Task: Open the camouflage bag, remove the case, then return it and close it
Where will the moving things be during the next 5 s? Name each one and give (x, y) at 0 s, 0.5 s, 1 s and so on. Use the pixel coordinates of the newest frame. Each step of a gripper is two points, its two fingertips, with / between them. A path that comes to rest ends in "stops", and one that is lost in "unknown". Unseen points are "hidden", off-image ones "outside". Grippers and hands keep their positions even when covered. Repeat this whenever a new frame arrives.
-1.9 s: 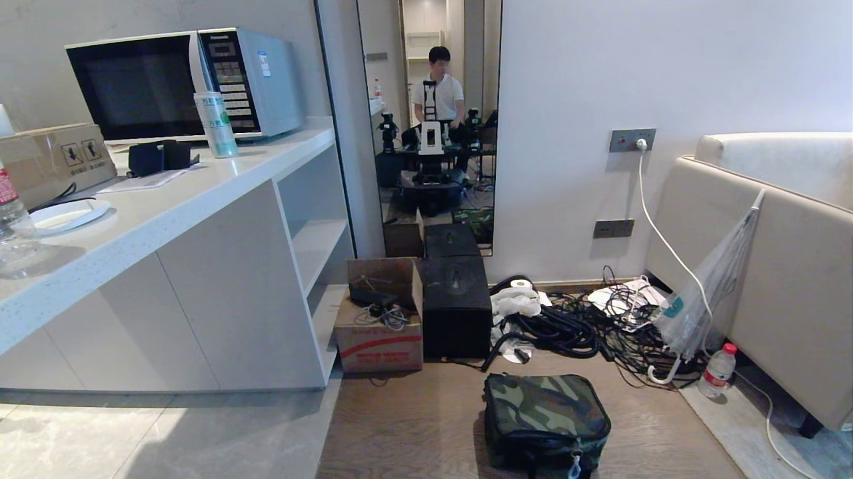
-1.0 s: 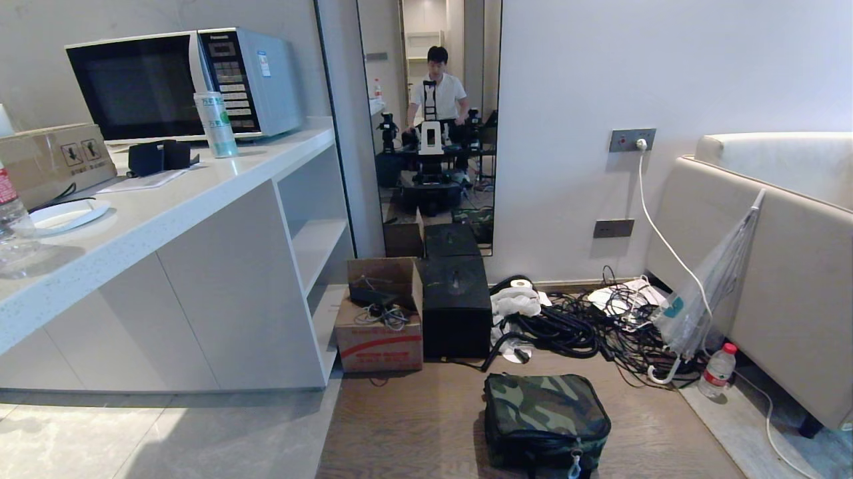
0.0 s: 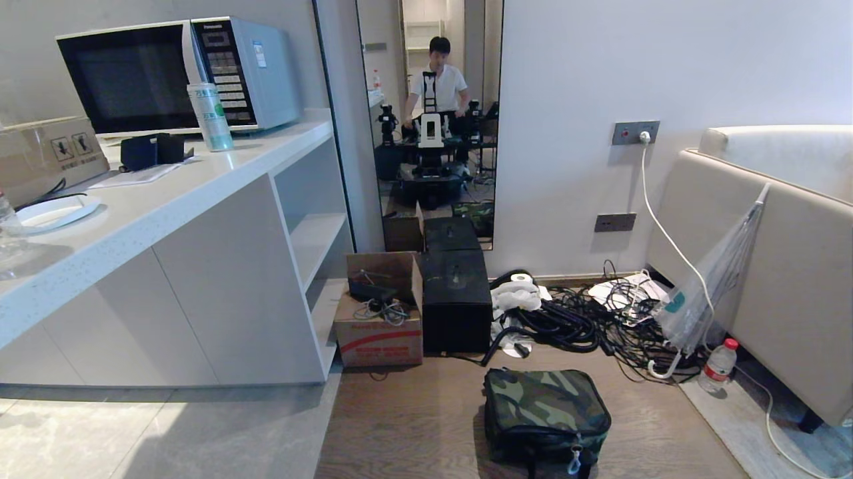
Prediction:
camouflage bag: (546, 418) (547, 397) (549, 377) (550, 357) (555, 336) (559, 315) (565, 298) (572, 279) (583, 261) (594, 246) (598, 241)

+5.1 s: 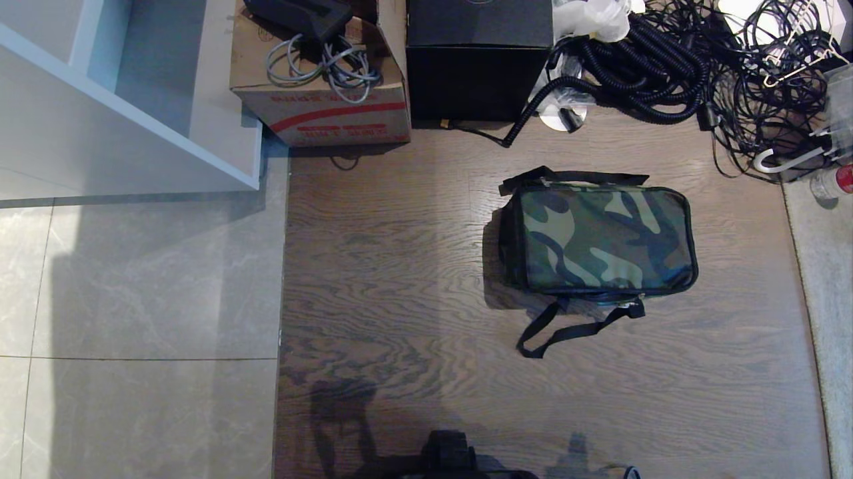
robot's right gripper: outside outside (767, 401)/(769, 401) (665, 335)/(666, 335) (638, 340)/(663, 342) (619, 322)/(657, 324) (609, 309)/(650, 313) (608, 310)/(651, 314) (609, 333)/(655, 334) (608, 309)/(656, 309) (607, 309)/(654, 311)

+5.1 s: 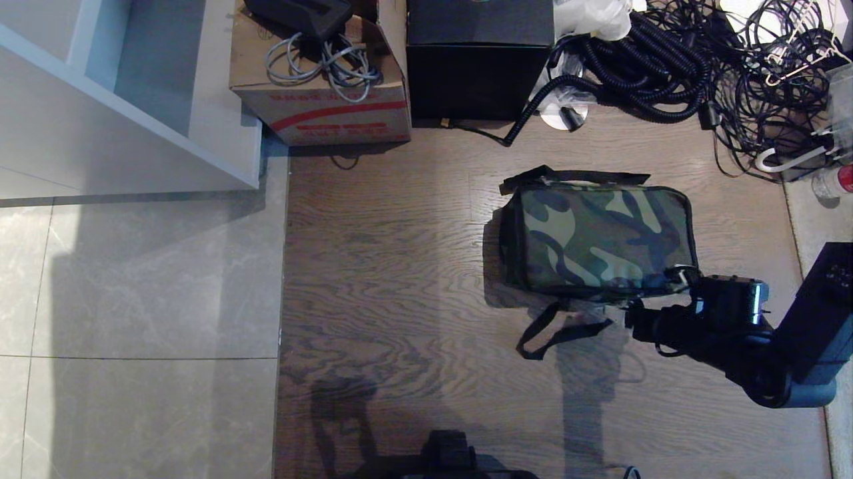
camouflage bag: (598, 241) (598, 241) (598, 241) (598, 241) (598, 241) (595, 243) (589, 247) stops
robot's right gripper: (607, 318)/(654, 320) (604, 318)/(651, 320) (602, 298)/(649, 306) (609, 298)/(632, 302) (620, 299)/(621, 299) (622, 316)/(623, 316) (598, 322)/(600, 322) (583, 328)/(608, 333) (582, 340)/(623, 347) (567, 328)/(608, 346) (564, 313)/(606, 331)

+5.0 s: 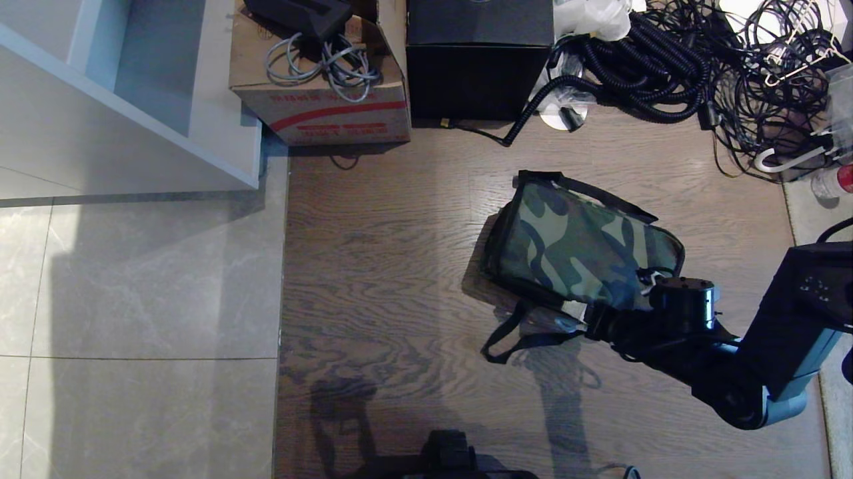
robot's right gripper: (564, 313)/(606, 331) (563, 310)/(604, 327) (561, 321)/(605, 332) (560, 325)/(606, 333) (573, 324)/(596, 329) (587, 331)/(588, 332) (605, 342)/(606, 342) (609, 338)/(616, 337) (594, 349)/(625, 347) (561, 339)/(597, 342) (555, 333)/(594, 334)

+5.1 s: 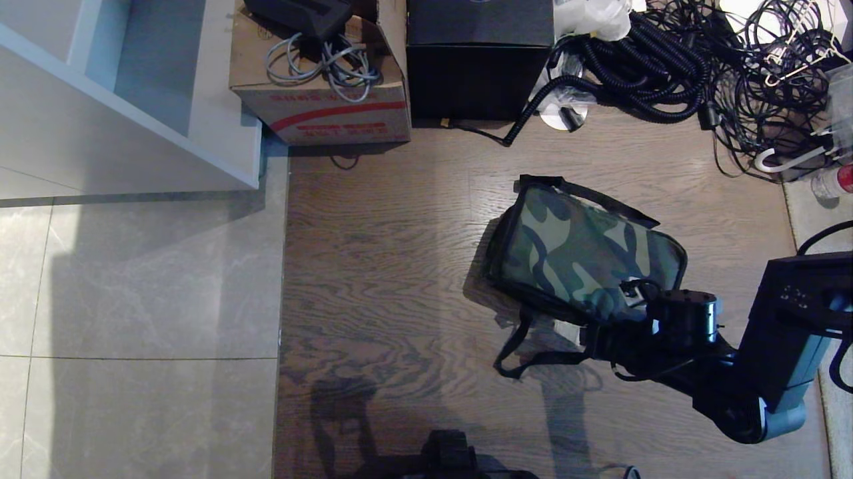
robot's right gripper: (554, 333)/(594, 335) (567, 340)/(585, 340) (583, 340)/(584, 340) (620, 357)/(621, 357) (658, 361)/(659, 360) (691, 363)/(692, 363) (697, 338)/(699, 337) (698, 306)/(700, 306) (694, 276)/(696, 276) (691, 245)/(693, 245) (681, 256)/(686, 255)

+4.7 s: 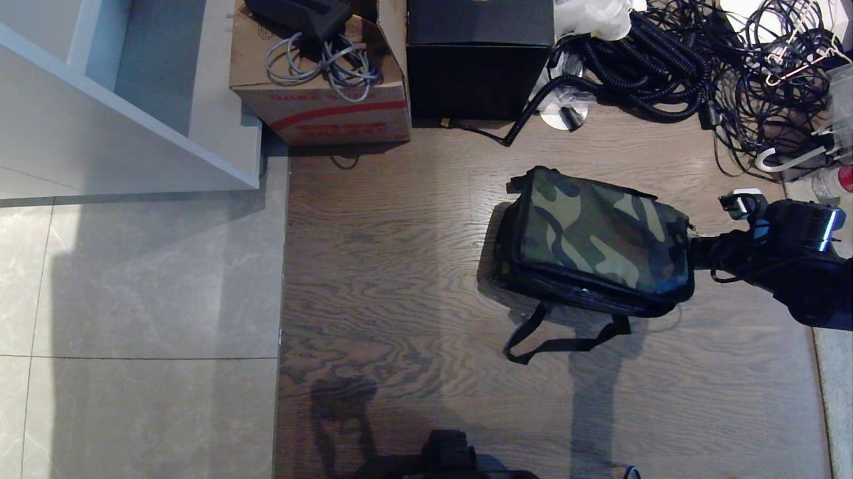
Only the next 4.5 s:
camouflage bag: (594, 243) (583, 253) (525, 257) stops
robot's right gripper: (692, 241)/(693, 241) (655, 266)/(674, 266) (598, 299)/(633, 307) (635, 278)/(683, 285) (623, 270)/(670, 290) (577, 264)/(611, 298) (562, 274)/(595, 306) (557, 286)/(593, 316) (554, 302)/(593, 326) (551, 298)/(588, 325)

